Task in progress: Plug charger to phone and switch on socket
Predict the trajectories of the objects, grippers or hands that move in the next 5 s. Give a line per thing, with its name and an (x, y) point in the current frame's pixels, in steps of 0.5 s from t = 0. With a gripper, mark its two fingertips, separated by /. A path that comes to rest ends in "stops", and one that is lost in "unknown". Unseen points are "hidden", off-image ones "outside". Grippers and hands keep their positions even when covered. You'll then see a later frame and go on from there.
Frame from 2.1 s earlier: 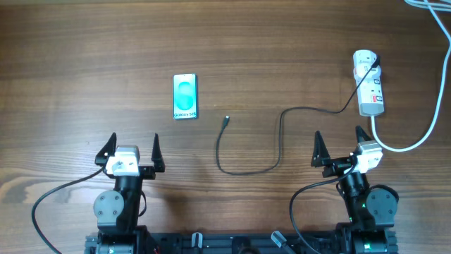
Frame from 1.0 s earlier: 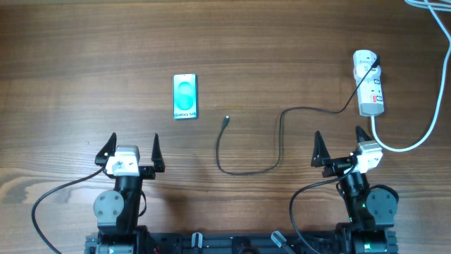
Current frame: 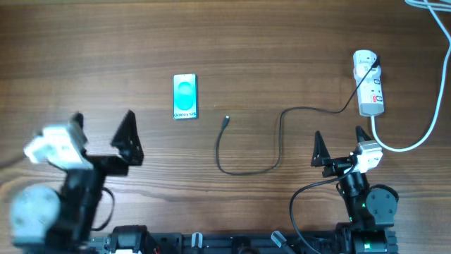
phone with turquoise screen: (185, 97) (185, 97) (185, 97) (185, 97) (185, 97) (185, 97) (185, 97) (189, 108) (188, 116) (186, 120) (186, 120)
robot's left gripper: (84, 115)/(132, 113) (100, 30)/(143, 26) (156, 54)/(156, 54) (178, 79)/(199, 75) (172, 84)/(201, 79) (170, 96)/(200, 91) (172, 93)/(197, 89) (176, 100)/(199, 98) (173, 118)/(200, 115) stops

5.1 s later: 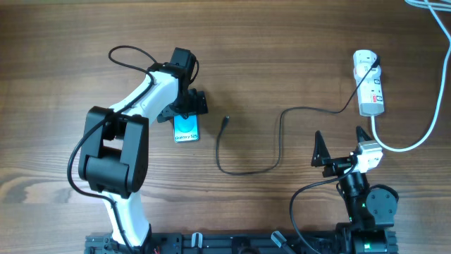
phone with turquoise screen: (186, 120) (186, 120) (186, 120) (186, 120) (188, 120) (201, 113) (217, 100) stops
robot's left gripper: (170, 117)/(200, 112) (170, 117)/(200, 112) (170, 117)/(200, 111) (172, 123)/(197, 119) (175, 123)/(197, 119) (198, 119)/(213, 108) (217, 109)/(218, 90) (217, 114)/(218, 92) stops

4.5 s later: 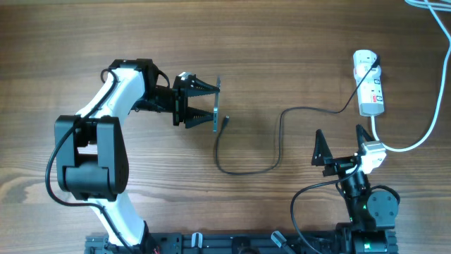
phone with turquoise screen: (216, 103) (216, 104) (216, 104) (209, 95) (203, 95) (206, 96) (214, 97) (221, 99) (218, 91) (213, 72) (217, 70)
robot's left gripper: (217, 114)/(218, 92) (217, 114)/(218, 92) (216, 113)/(218, 95) (205, 98)/(215, 88) (194, 100)/(207, 91) (197, 101)/(211, 93) (214, 104)/(227, 96) (217, 105)/(230, 97) (215, 106)/(233, 95) (215, 72)/(215, 67) (214, 61)/(214, 58)
robot's right gripper: (319, 130)/(356, 125) (319, 131)/(356, 125) (319, 129)/(354, 122) (312, 79)/(346, 76) (272, 92)/(294, 94) (226, 118)/(248, 113) (211, 110)/(226, 108) (218, 108)/(223, 109) (220, 109)/(221, 109) (215, 84)/(215, 84) (212, 78)/(212, 78)

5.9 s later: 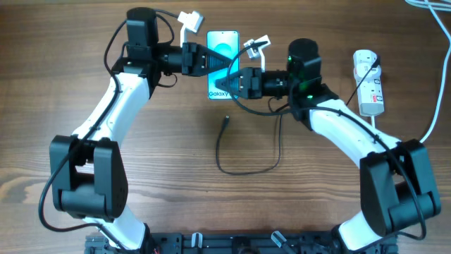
phone with turquoise screen: (223, 65) (199, 102) (198, 121) (197, 128) (192, 113) (188, 89) (191, 88) stops
robot's left gripper: (230, 62)/(230, 62) (200, 101)/(201, 101) (197, 121)/(197, 121) (196, 126)/(197, 126) (197, 122)/(197, 122) (186, 84)/(187, 84) (197, 86)/(197, 85) stops
robot's right gripper: (218, 85)/(222, 85) (248, 92)/(256, 99) (252, 99)/(273, 104) (259, 97)/(282, 104) (257, 97)/(278, 103) (233, 116)/(254, 121) (227, 126)/(252, 132) (212, 131)/(241, 137) (218, 133)/(233, 135) (231, 139)/(234, 140) (238, 132)/(244, 133)

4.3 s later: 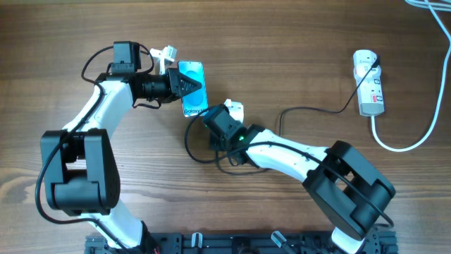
phone with turquoise screen: (193, 89) (193, 89) (193, 89) (192, 89) (192, 89) (183, 87) (178, 86) stops
robot's left gripper: (199, 86)/(200, 86) (199, 86)/(199, 86) (199, 86)/(199, 86) (199, 86)/(199, 86) (199, 87)/(199, 86) (195, 85)/(195, 85) (184, 83)/(184, 83) stops
robot's right gripper: (214, 135)/(226, 136) (246, 133)/(249, 134) (222, 126)/(233, 128) (238, 137)/(253, 141) (239, 134)/(261, 137) (218, 130)/(245, 136) (225, 134)/(255, 142) (236, 134)/(256, 140) (241, 136)/(249, 138) (243, 136)/(244, 137) (219, 138)/(220, 137)

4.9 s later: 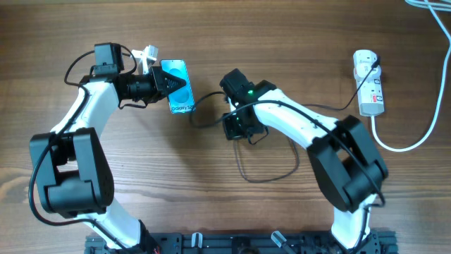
black charger cable: (290, 128) (283, 126) (275, 126) (271, 124) (273, 119) (272, 118) (272, 118) (272, 118) (272, 119) (273, 120) (268, 123)
robot's right gripper: (232, 135)/(232, 135) (206, 140)/(206, 140) (184, 149)/(185, 149) (179, 148)/(179, 148) (192, 132)/(192, 132) (185, 127)/(186, 127) (189, 125)/(189, 125) (193, 129)/(193, 129) (192, 128)/(192, 128) (193, 129)/(193, 129) (185, 140)/(185, 140)

